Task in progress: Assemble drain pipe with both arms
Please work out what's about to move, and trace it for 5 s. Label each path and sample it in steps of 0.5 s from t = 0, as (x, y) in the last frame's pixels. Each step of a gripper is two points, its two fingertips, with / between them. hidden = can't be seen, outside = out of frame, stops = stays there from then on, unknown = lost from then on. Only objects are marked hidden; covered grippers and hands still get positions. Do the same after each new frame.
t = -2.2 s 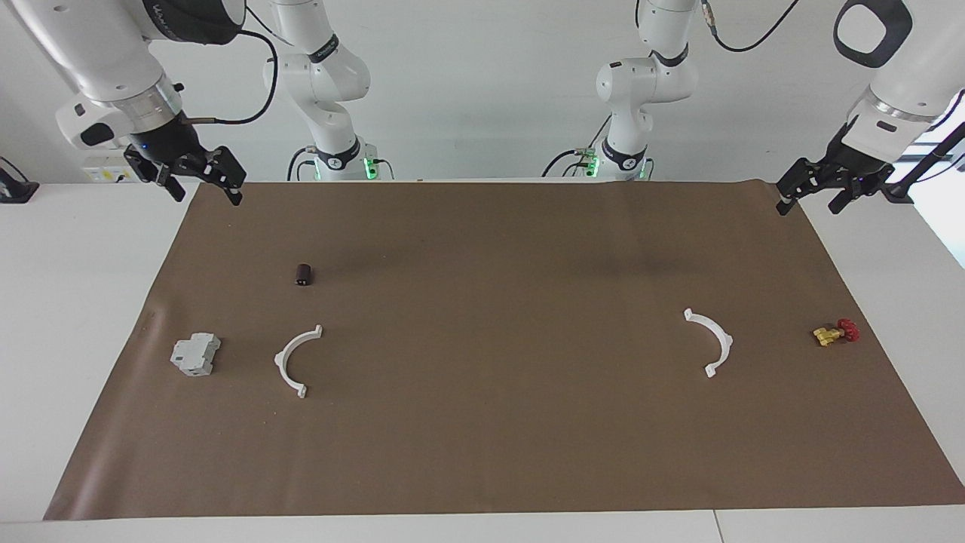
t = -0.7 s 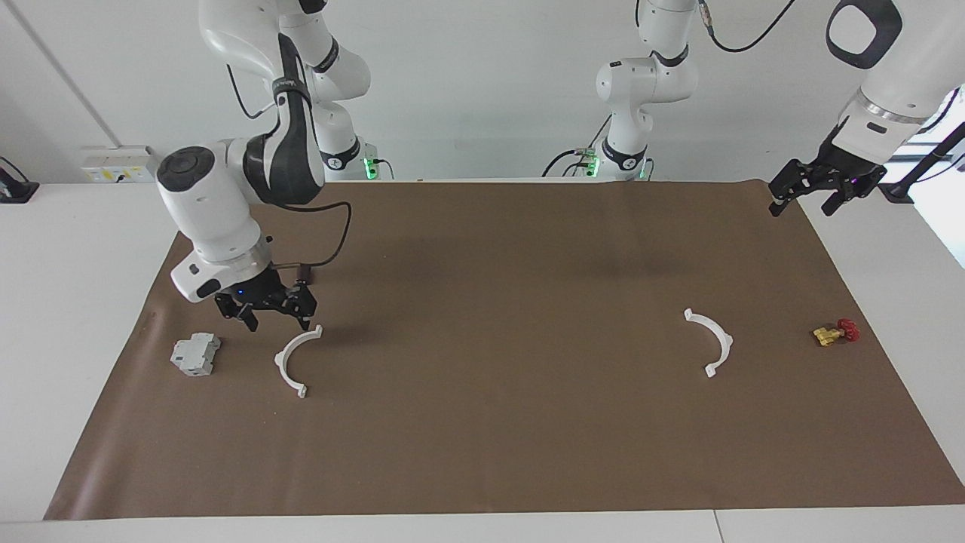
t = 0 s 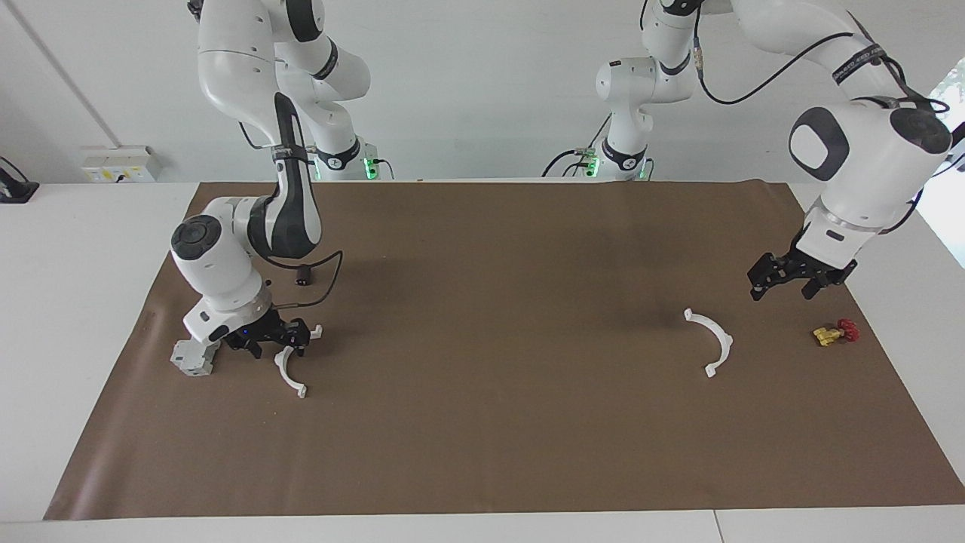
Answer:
white half-ring pipe clamp: (292, 359) (292, 359) (292, 359) (298, 354) (398, 332) (492, 325) (499, 332) (508, 335) stops
white half-ring pipe clamp: (715, 339) (715, 339) (715, 339) (715, 339) (717, 340) (731, 331) (741, 313) (720, 313) (698, 315) (597, 334) (558, 343)
robot's left gripper: (760, 297)/(808, 295) (735, 337)/(779, 335) (710, 345)/(751, 344) (717, 346)/(740, 345) (729, 347)/(738, 347) (745, 338)/(754, 337) (755, 317)/(764, 317) (724, 319)/(734, 319) (657, 325)/(666, 324) (585, 341)/(595, 340) (567, 351)/(577, 351)
robot's right gripper: (259, 355)/(299, 353) (266, 361)/(295, 358) (270, 363)/(289, 361) (280, 360)/(289, 359) (392, 329)/(401, 329) (473, 329)/(483, 329) (482, 336)/(492, 335) (493, 342)/(504, 340) (459, 340)/(503, 337) (290, 283)/(345, 284) (202, 218)/(257, 225)

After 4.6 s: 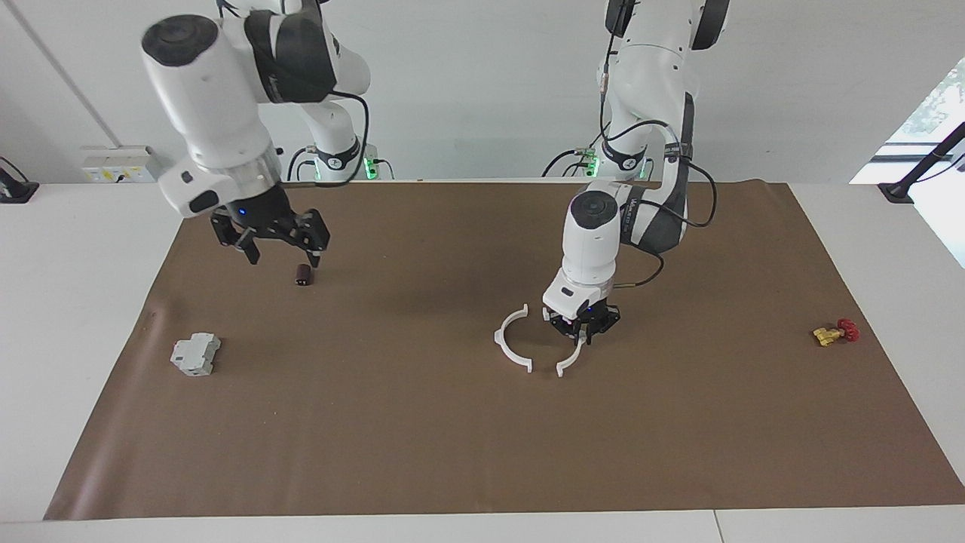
white half-ring pipe clamp: (567, 339) (556, 344) (551, 340) (547, 338) stops
robot's left gripper: (579, 344)/(588, 343) (567, 351)/(576, 351) (561, 347)/(570, 347) (557, 342)/(567, 343) (557, 342)/(566, 342) (556, 342)/(565, 342) (556, 342)/(565, 343) (556, 343)/(565, 343) (555, 343)/(565, 343) (555, 343)/(564, 344) (538, 340)/(566, 341)
robot's right gripper: (259, 261)/(315, 264) (205, 218)/(259, 224) (205, 197)/(259, 202) (202, 198)/(256, 202) (199, 200)/(253, 205) (194, 205)/(247, 210) (181, 202)/(234, 208) stops

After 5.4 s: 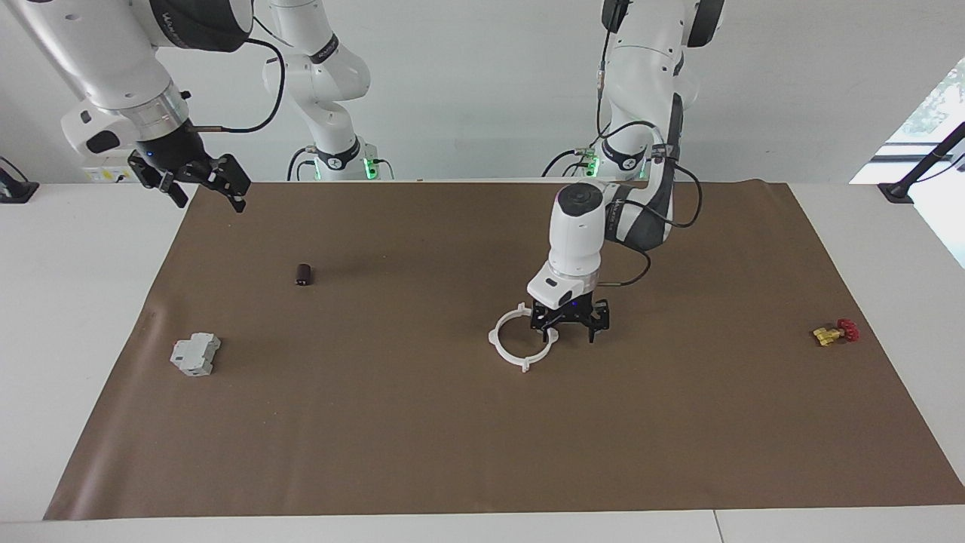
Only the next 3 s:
robot's left gripper: (547, 341)/(590, 341) (632, 340)/(676, 333) (722, 309)/(766, 302) (789, 266)/(836, 260) (801, 239)/(849, 234) (793, 232)/(840, 228) (788, 224)/(835, 220)

